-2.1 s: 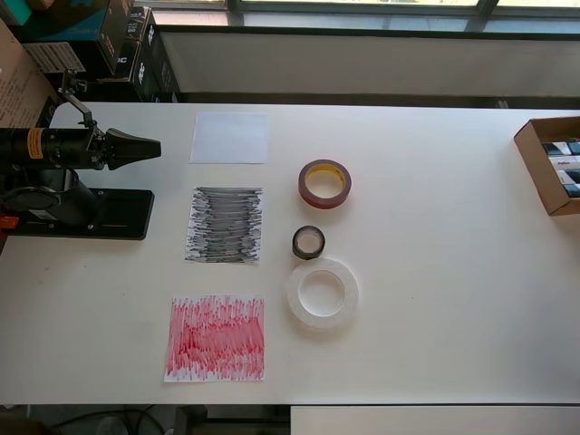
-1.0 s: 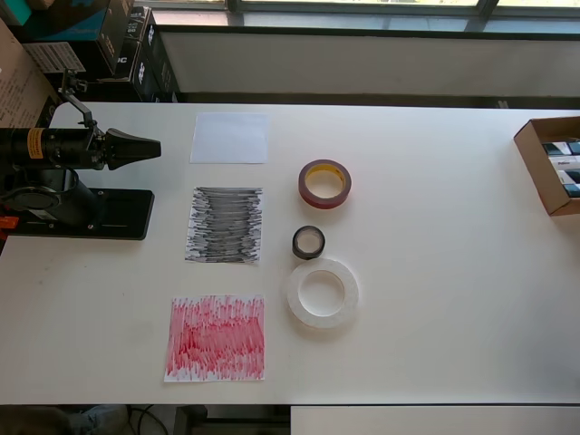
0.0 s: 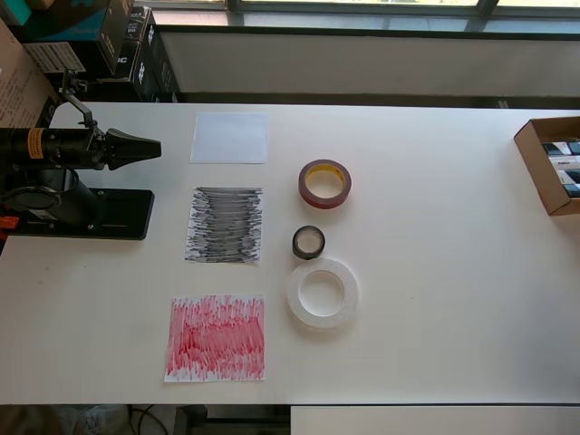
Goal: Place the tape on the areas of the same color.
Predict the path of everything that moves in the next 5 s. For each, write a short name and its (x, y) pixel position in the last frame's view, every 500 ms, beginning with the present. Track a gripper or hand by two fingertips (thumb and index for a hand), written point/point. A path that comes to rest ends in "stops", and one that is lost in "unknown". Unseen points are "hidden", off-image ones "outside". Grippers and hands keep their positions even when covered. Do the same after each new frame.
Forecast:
hand on the right: outside outside outside outside outside (145, 10)/(162, 13) outside (6, 54)/(31, 59) (37, 60)/(43, 70) (188, 56)/(196, 67) (239, 64)/(244, 74)
robot's right gripper: (159, 147)/(159, 148) (159, 147)/(159, 147) (153, 127)/(153, 128) (167, 84)/(167, 84) (228, 31)/(228, 31) (262, 79)/(262, 79) (276, 113)/(276, 113) (285, 139)/(285, 139) (288, 157)/(288, 157) (287, 173)/(287, 173) (307, 169)/(307, 169)

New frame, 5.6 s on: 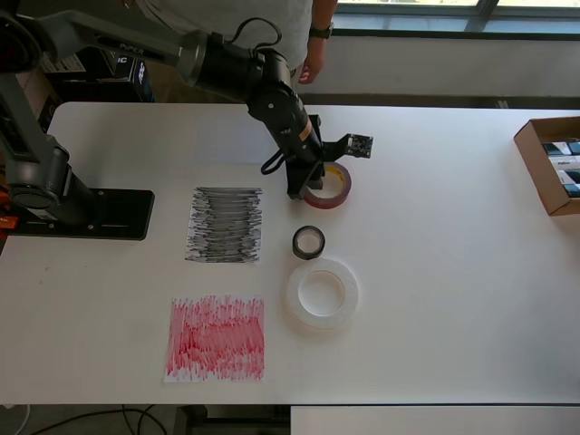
red tape roll: (324, 184) (324, 184) (324, 184) (324, 184) (324, 184) (318, 183) (317, 163) (271, 174) (227, 244) (211, 321) (216, 343)
small black tape roll: (308, 243) (308, 243) (308, 243) (308, 243) (308, 243) (308, 243) (308, 243) (308, 243) (312, 238) (317, 230) (317, 230)
hand on the left: outside (81, 90)/(62, 114) (77, 116)/(56, 136) (73, 149)/(50, 163) (73, 144)/(46, 157) (72, 134)/(43, 148) (121, 122)/(80, 140) (170, 89)/(139, 104) (178, 61)/(153, 76) (181, 80)/(149, 95) (189, 99)/(148, 112)
hand on the right: (302, 73)/(302, 82) (306, 73)/(308, 81) (291, 68)/(294, 75) (272, 62)/(274, 69) (258, 59)/(262, 65) (264, 54)/(268, 61) (318, 77)/(319, 85) (339, 145)/(340, 155) (312, 186)/(312, 212) (315, 159)/(316, 177) (316, 131)/(320, 138)
robot's right gripper: (319, 175)/(318, 184) (316, 184)/(313, 196) (318, 186)/(315, 198) (315, 190)/(312, 203) (315, 191)/(312, 203) (312, 196)/(310, 205) (315, 183)/(314, 188) (267, 185)/(266, 191) (216, 264)/(213, 270) (197, 355)/(192, 362) (210, 366)/(207, 372)

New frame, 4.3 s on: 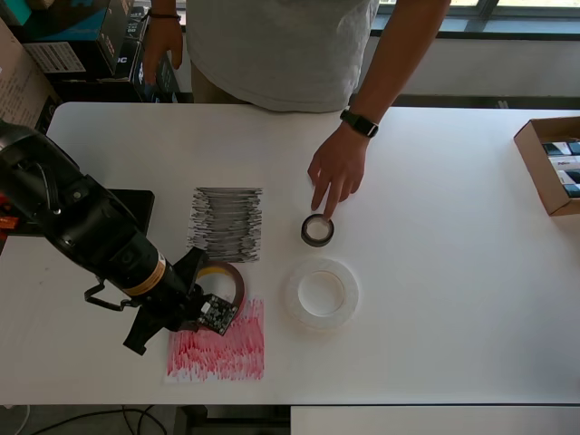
red tape roll: (211, 296) (210, 357) (226, 321) (225, 326) (225, 330) (224, 332) (224, 332) (222, 330) (226, 269) (230, 219) (229, 221)
hand on the left: (176, 67)/(150, 84) (188, 101)/(148, 111) stops
hand on the right: (314, 184)/(314, 208) (316, 122)/(321, 130) (314, 143)/(318, 150) (290, 189)/(292, 201) (266, 238)/(266, 254) (250, 292)/(244, 308) (246, 309)/(245, 327) (239, 311)/(242, 330) (237, 242)/(242, 258) (243, 184)/(249, 204) (245, 182)/(250, 201)
robot's right gripper: (200, 318)/(197, 324) (200, 381)/(196, 387) (215, 345)/(212, 351) (214, 351)/(211, 357) (217, 345)/(209, 363) (250, 319)/(244, 339) (263, 286)/(258, 306) (278, 242)/(274, 263) (251, 189)/(248, 208) (258, 173)/(256, 191) (273, 197)/(272, 215)

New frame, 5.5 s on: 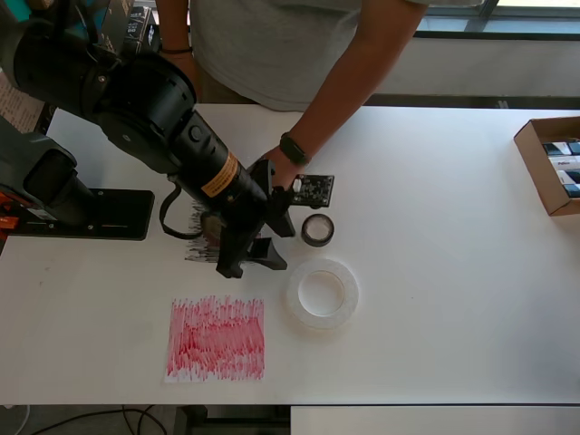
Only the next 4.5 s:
hand on the right: (246, 179)/(252, 198) (306, 129)/(307, 136) (312, 130)/(312, 137) (316, 128)/(313, 136) stops
robot's right gripper: (289, 238)/(285, 258) (316, 255)/(312, 274) (316, 228)/(313, 243) (309, 223)/(307, 238) (293, 217)/(294, 232) (237, 210)/(239, 224) (207, 224)/(207, 238) (214, 231)/(213, 245) (212, 233)/(212, 247) (216, 236)/(215, 249)

